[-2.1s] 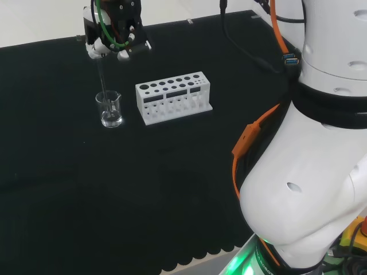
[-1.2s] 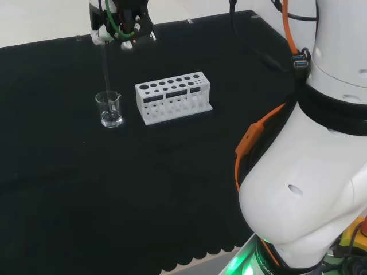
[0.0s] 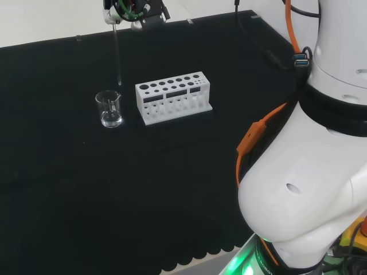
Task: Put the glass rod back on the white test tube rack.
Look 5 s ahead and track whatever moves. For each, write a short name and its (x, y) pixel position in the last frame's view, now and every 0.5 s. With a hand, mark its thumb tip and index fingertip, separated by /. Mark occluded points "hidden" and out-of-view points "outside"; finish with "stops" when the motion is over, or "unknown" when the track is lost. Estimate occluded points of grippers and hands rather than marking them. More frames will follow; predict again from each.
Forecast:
glass rod: (117, 53) (124, 51) (133, 48) (143, 45) (154, 43) (162, 40) (171, 37) (183, 35) (192, 33) (202, 32) (205, 27)
black and white robot hand: (110, 22)/(115, 19) (118, 20)/(123, 18) (127, 17)/(132, 16) (138, 15)/(143, 13) (149, 12)/(154, 11) (159, 10)/(163, 8) (169, 8)/(173, 6) (182, 5)/(186, 3) (191, 3)/(195, 1) (201, 2)/(205, 0) (205, 0)/(209, 0)

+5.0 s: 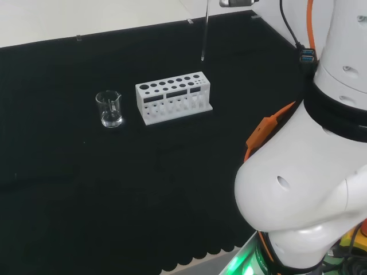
glass rod: (205, 27) (203, 30) (205, 32) (201, 34) (199, 35) (197, 37) (198, 40) (199, 38) (199, 40) (201, 44) (200, 44)
black and white robot hand: (205, 0)/(209, 0) (203, 0)/(207, 0) (205, 1)/(209, 0) (201, 3)/(205, 2) (198, 4)/(203, 2) (197, 6)/(201, 4) (198, 10)/(202, 8) (199, 9)/(203, 6) (199, 10)/(203, 7) (201, 14)/(205, 11) (200, 14)/(204, 11)

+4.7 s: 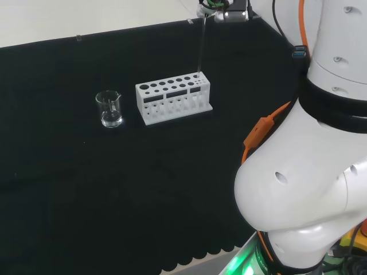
glass rod: (202, 45) (199, 44) (201, 44) (201, 47) (199, 54) (198, 58) (198, 60) stops
black and white robot hand: (202, 15)/(205, 12) (199, 13)/(202, 10) (201, 14)/(204, 11) (202, 17)/(205, 14) (199, 25)/(201, 20) (197, 28)/(200, 23) (197, 30)/(200, 25) (199, 35)/(201, 28) (200, 37)/(201, 29) (200, 38)/(200, 29) (201, 33)/(199, 22)

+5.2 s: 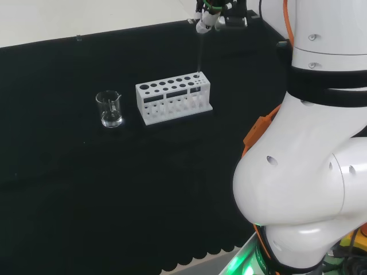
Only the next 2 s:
glass rod: (200, 61) (197, 64) (194, 65) stops

